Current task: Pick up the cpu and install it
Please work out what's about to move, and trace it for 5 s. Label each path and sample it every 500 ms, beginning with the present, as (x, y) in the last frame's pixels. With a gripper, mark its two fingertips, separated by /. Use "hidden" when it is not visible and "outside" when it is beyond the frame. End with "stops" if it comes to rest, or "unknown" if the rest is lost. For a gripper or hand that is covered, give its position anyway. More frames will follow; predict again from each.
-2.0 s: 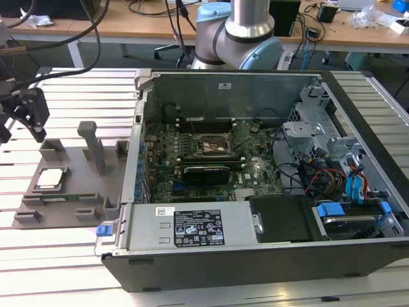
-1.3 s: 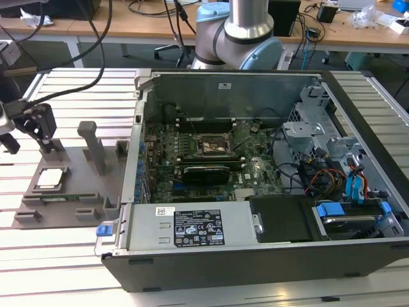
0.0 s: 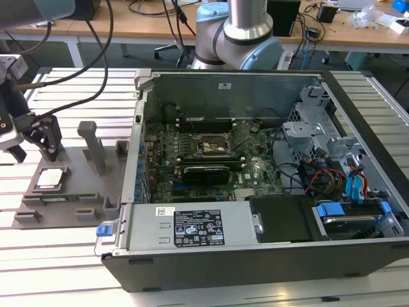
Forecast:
gripper: (58, 161)/(29, 161) (59, 164)/(31, 164) (62, 168)/(35, 169) (64, 170)/(37, 171) (66, 174)/(39, 175) (67, 175)/(40, 177) (68, 177)/(42, 179) (68, 178)/(42, 180) (69, 179)/(42, 181) stops

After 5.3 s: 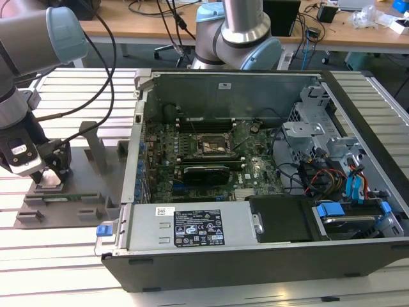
silver CPU chip: (51, 177) (51, 177) (49, 174) (46, 170) (42, 166) (38, 161) (33, 155) (29, 150) (25, 144) (20, 138) (15, 132)
gripper: (66, 180)/(45, 181) (66, 179)/(45, 181) (64, 176)/(42, 178) (62, 173)/(40, 175) (59, 169)/(37, 170) (57, 165)/(34, 166) (52, 158)/(29, 160) (48, 153)/(24, 154) (44, 147)/(19, 149) (41, 142)/(15, 144) (37, 137)/(11, 138)

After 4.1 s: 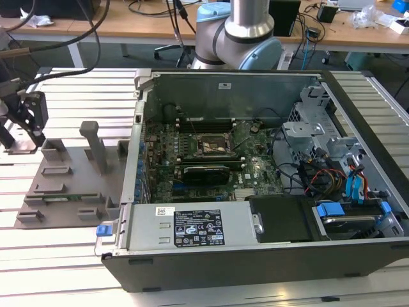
silver CPU chip: (24, 143) (19, 137) (15, 131) (11, 126) (4, 116) (1, 108) (0, 102) (4, 103) (17, 103) (34, 103) (50, 103)
gripper: (44, 146)/(18, 147) (41, 141)/(15, 143) (36, 135)/(9, 137) (31, 127)/(3, 129) (25, 118)/outside (21, 112)/outside (18, 108)/outside (20, 107)/outside (40, 107)/(10, 109) (58, 107)/(28, 109) (70, 107)/(41, 109)

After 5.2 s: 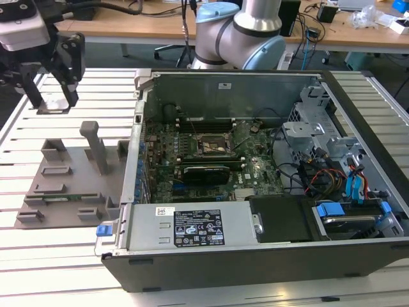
silver CPU chip: (56, 103) (67, 103) (80, 103) (94, 102) (107, 102) (119, 102) (131, 102) (142, 102) (154, 102) (164, 102) (173, 102)
gripper: (75, 107)/(46, 108) (87, 107)/(58, 108) (99, 107)/(70, 108) (111, 106)/(82, 108) (123, 106)/(95, 108) (137, 106)/(109, 108) (149, 106)/(121, 108) (159, 106)/(131, 107) (169, 106)/(141, 107) (180, 105)/(153, 107) (188, 105)/(161, 107)

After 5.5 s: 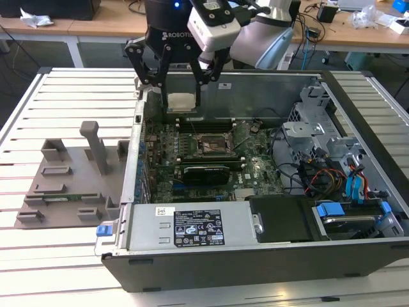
silver CPU chip: (181, 102) (187, 104) (191, 107) (191, 113) (192, 113) (194, 114) (196, 115) (198, 117) (200, 119) (203, 120) (208, 119)
gripper: (195, 105)/(168, 107) (203, 105)/(177, 107) (204, 110)/(178, 111) (204, 115)/(178, 116) (205, 117)/(180, 118) (206, 112)/(181, 114) (208, 112)/(184, 113) (210, 115)/(186, 116) (211, 119)/(187, 120) (214, 121)/(191, 122) (220, 119)/(198, 120)

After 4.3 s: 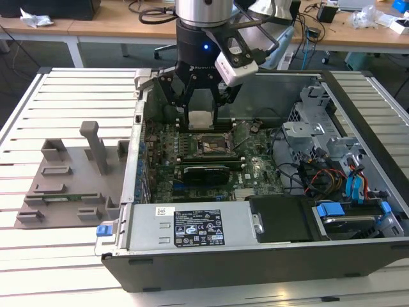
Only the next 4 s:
silver CPU chip: (201, 120) (206, 119) (211, 119) (216, 119) (221, 119) (223, 122) stops
gripper: (213, 121)/(189, 123) (218, 120)/(195, 121) (224, 118)/(202, 119) (228, 119)/(207, 120) (231, 121)/(210, 122) (233, 123)/(212, 124) stops

